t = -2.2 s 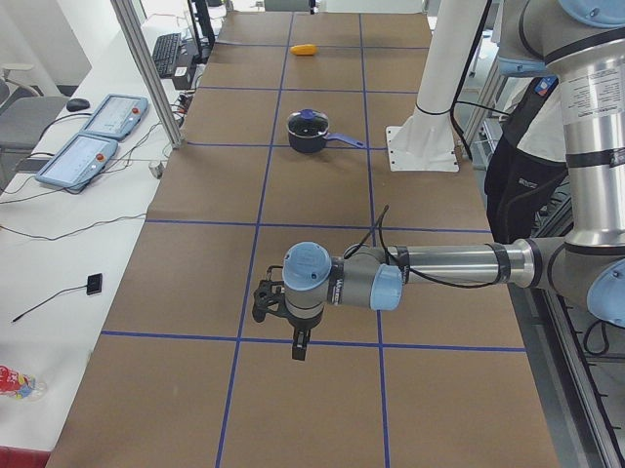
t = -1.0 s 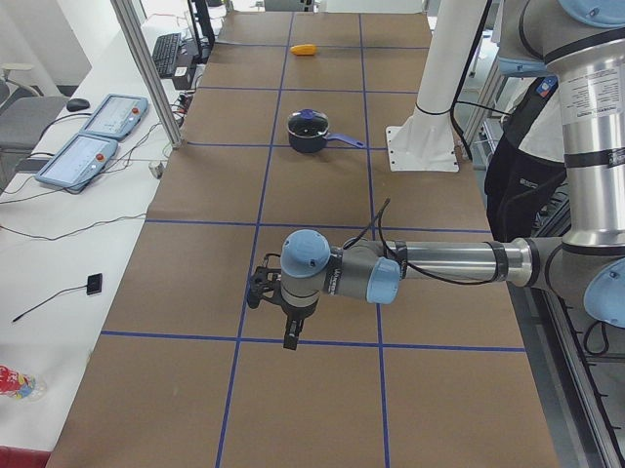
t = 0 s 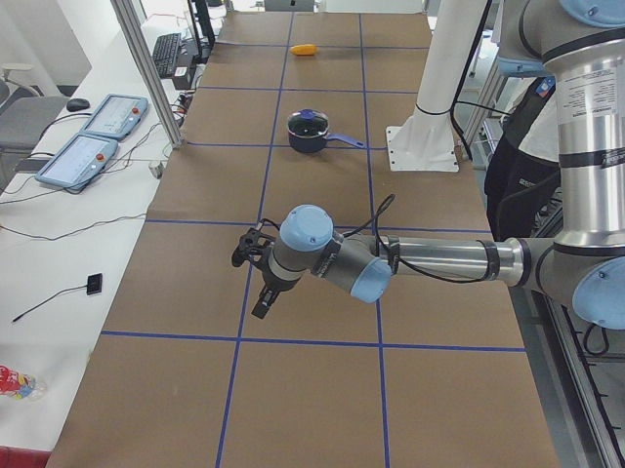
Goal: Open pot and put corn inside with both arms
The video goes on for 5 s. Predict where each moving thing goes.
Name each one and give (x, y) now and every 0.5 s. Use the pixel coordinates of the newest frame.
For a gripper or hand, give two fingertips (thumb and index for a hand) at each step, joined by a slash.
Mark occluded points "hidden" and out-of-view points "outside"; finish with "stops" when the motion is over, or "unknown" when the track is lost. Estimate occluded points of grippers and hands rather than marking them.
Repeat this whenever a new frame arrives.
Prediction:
hand on the left: outside outside outside outside outside outside outside (568, 102)/(582, 114) (566, 99)/(579, 111) (562, 94)/(573, 106) (560, 90)/(568, 101)
hand on the right: outside outside outside outside outside outside (564, 71)/(543, 78) (579, 103)/(556, 105) (584, 115)/(560, 113) (580, 109)/(557, 106) (576, 96)/(553, 95)
robot's left gripper: (258, 308)/(276, 278) (252, 258)/(270, 231) (263, 207)/(274, 181) (279, 163)/(286, 142) (301, 128)/(303, 111) (302, 116)/(302, 101) (306, 122)/(306, 108) (306, 123)/(306, 109) (305, 124)/(305, 112) (305, 121)/(305, 111) (312, 111)/(312, 101)

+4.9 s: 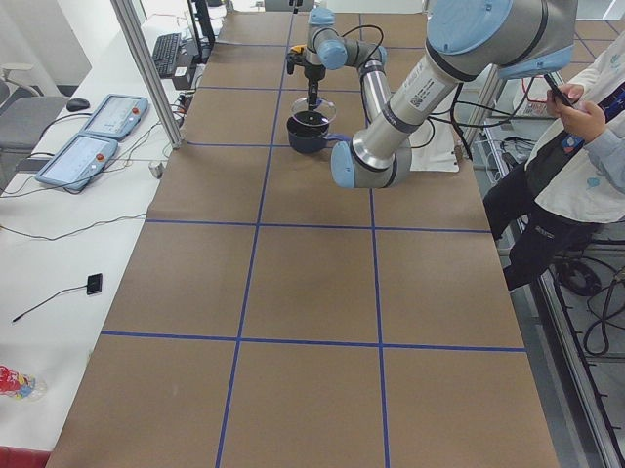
glass lid with blue knob: (313, 110) (314, 131) (312, 175) (310, 221) (308, 268) (307, 276) (306, 281) (305, 286) stops
hand on the right: (577, 103)/(555, 99) (570, 65)/(548, 76) outside outside outside outside outside outside outside outside outside
robot's left gripper: (310, 112)/(310, 101) (311, 124)/(314, 113) (300, 161)/(307, 150) (299, 210)/(310, 198) (298, 266)/(311, 252) (301, 283)/(313, 268) (301, 286)/(312, 271) (296, 285)/(307, 270) (288, 281)/(304, 260) (265, 294)/(282, 269) (265, 328)/(276, 296)

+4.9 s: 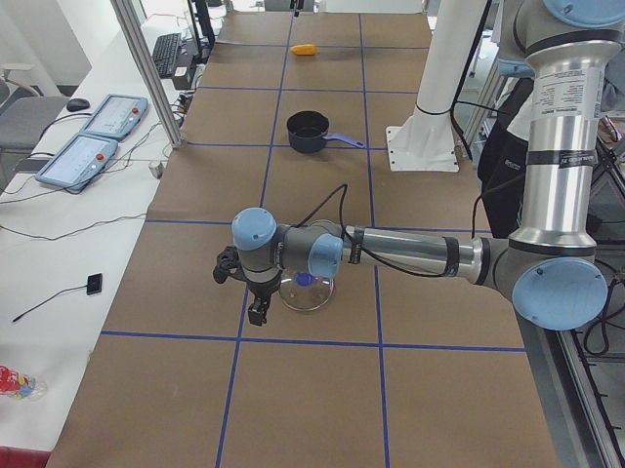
yellow corn cob: (304, 50) (304, 50) (304, 50) (304, 50) (304, 50) (300, 52) (291, 57) (292, 73) (305, 101) (309, 115) (310, 126)
robot's left gripper: (263, 321)/(275, 291) (277, 351)/(284, 316) stops
robot's right gripper: (296, 24)/(292, 17) (302, 31)/(299, 24) (307, 45)/(304, 37) (307, 59)/(304, 50) (306, 62)/(303, 55) (301, 61)/(300, 58) (286, 64)/(285, 61) (293, 80)/(292, 77) (304, 109)/(305, 105) (311, 131)/(313, 126) (307, 133)/(311, 125)

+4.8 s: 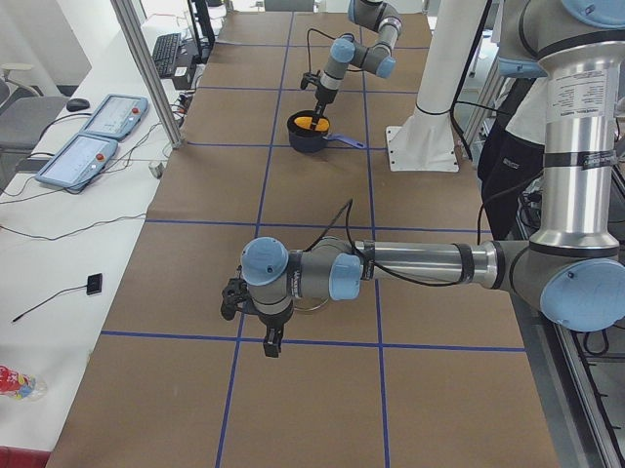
yellow corn cob: (311, 123) (309, 129) (307, 135) stops
robot's left gripper: (277, 349)/(284, 315) (278, 350)/(285, 315) (280, 353)/(287, 318) (283, 354)/(290, 319) (284, 353)/(291, 318) (285, 354)/(292, 319) stops
robot's right gripper: (310, 134)/(312, 128) (302, 129)/(307, 118) (283, 97)/(287, 85) (272, 57)/(271, 45) (282, 28)/(277, 18) (300, 21)/(298, 12) (306, 22)/(304, 13) stops

